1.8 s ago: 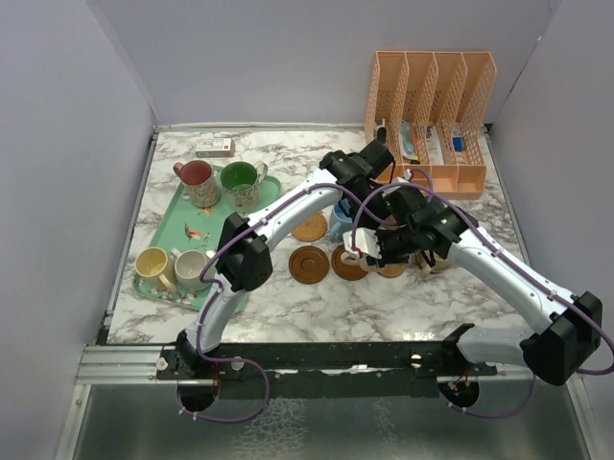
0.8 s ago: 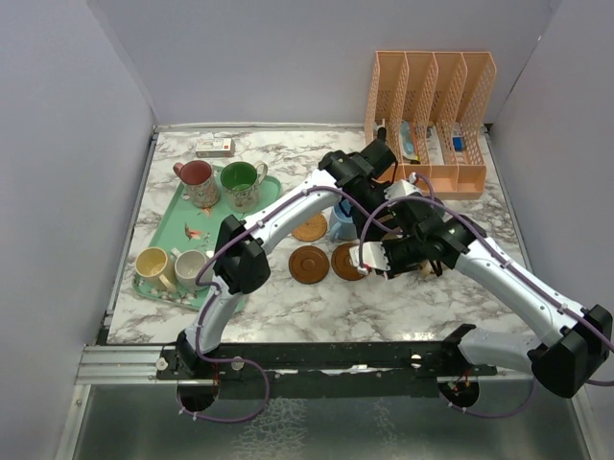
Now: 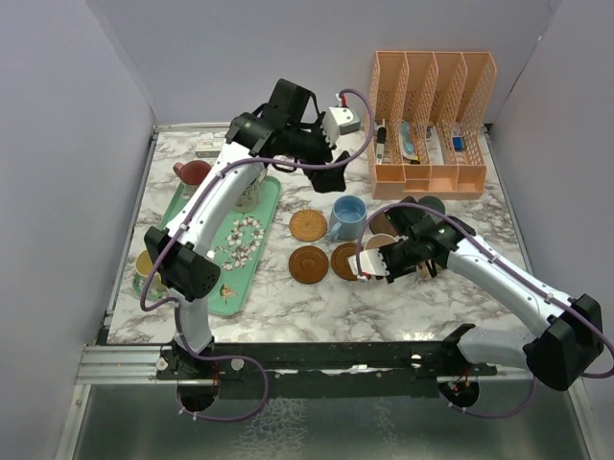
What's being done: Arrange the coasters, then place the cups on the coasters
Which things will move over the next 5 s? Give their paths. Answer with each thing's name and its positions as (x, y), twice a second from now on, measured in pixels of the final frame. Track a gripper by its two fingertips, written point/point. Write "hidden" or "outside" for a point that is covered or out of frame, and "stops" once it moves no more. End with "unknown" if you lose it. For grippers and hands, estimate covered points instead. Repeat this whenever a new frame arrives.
pink mug: (380, 250) (392, 237) (393, 209) (391, 208) (389, 212) stops
robot's left gripper: (333, 161)/(345, 188) (311, 160)/(328, 186) (295, 152)/(314, 179) (292, 151)/(311, 178) (293, 153)/(312, 180) (294, 154)/(311, 182) (294, 155)/(312, 183) stops
robot's right gripper: (384, 269)/(383, 267) (397, 254)/(396, 252) (398, 223)/(397, 221) (400, 223)/(399, 221) (398, 227)/(397, 225) stops

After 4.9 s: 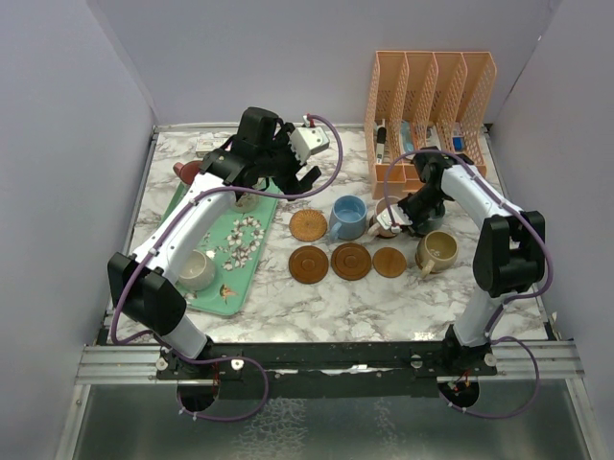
robot's right gripper: (398, 228)/(395, 225) (398, 226)/(394, 221) (398, 227)/(390, 216) (394, 220)/(388, 205) (391, 210)/(396, 196) (394, 204)/(402, 196) (397, 207)/(404, 201) (400, 207)/(404, 203) (400, 204)/(402, 203) (400, 200)/(401, 199) (396, 200)/(397, 198)

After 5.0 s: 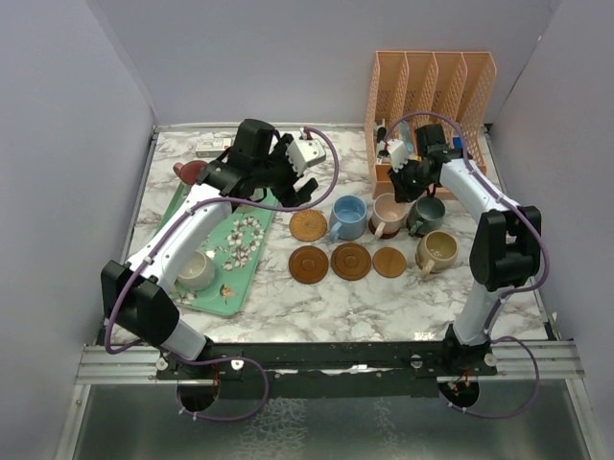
robot's left gripper: (296, 169)/(311, 198) (296, 169)/(311, 198) (296, 169)/(311, 198) (297, 170)/(311, 199) (297, 170)/(311, 199) (297, 170)/(311, 199) (297, 170)/(311, 199) (297, 170)/(311, 199) (297, 170)/(311, 199) (297, 172)/(311, 201) (304, 183)/(316, 211)

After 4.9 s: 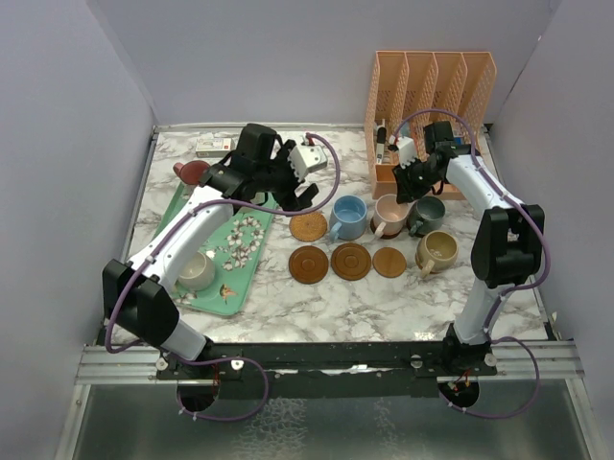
robot's left gripper: (299, 176)/(312, 204) (327, 215)/(336, 243) (325, 216)/(336, 240) (324, 214)/(336, 237) (324, 214)/(335, 237) (329, 213)/(341, 239) (293, 172)/(312, 198) (196, 185)/(225, 203) (125, 228)/(156, 238) (132, 245)/(152, 252) (139, 257)/(149, 260)
robot's right gripper: (398, 201)/(402, 198) (397, 193)/(408, 185) stops

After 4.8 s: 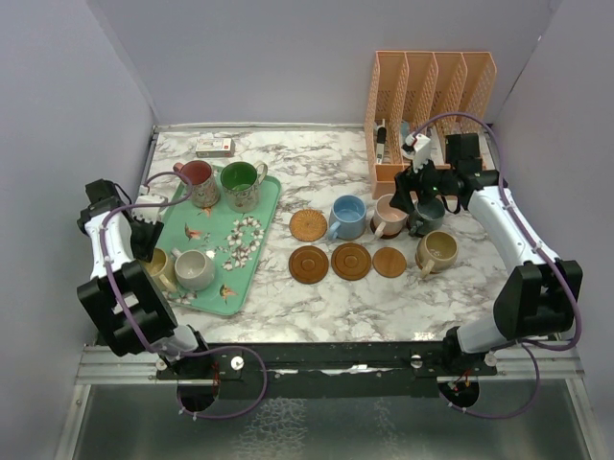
yellow mug: (157, 267) (159, 265) (159, 232) (204, 213) (266, 219) (333, 236) (377, 250) (384, 256) (386, 261) stops
robot's left gripper: (136, 254)/(150, 259) (143, 258)/(147, 259) (146, 222)/(149, 224) (189, 190)/(191, 192) (264, 198)/(265, 201) (338, 214)/(337, 217) (386, 229)/(385, 232) (393, 236)/(392, 239) (394, 243)/(393, 246) (393, 245)/(392, 248) (397, 240)/(396, 243)
robot's right gripper: (391, 203)/(407, 188) (390, 204)/(407, 189) (390, 204)/(407, 189) (390, 204)/(407, 189) (390, 205)/(406, 191) (403, 197)/(422, 188) (416, 194)/(436, 187) stops

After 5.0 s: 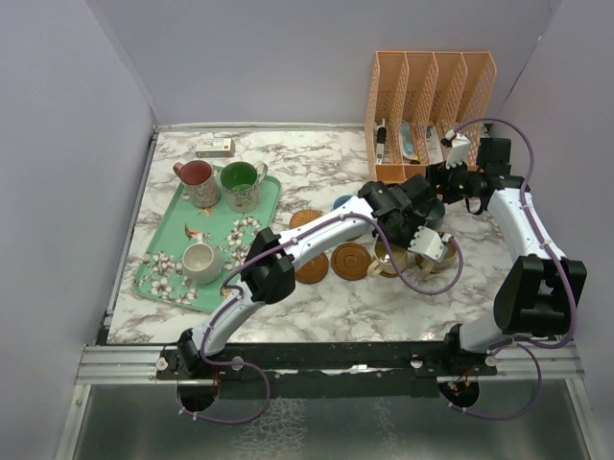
robot's left gripper: (397, 240)/(396, 243) (397, 242)/(395, 245) (396, 243)/(395, 245) (399, 238)/(396, 244) (401, 236)/(397, 244) (406, 233)/(400, 244) (408, 231)/(402, 244) (410, 233)/(405, 245) stops

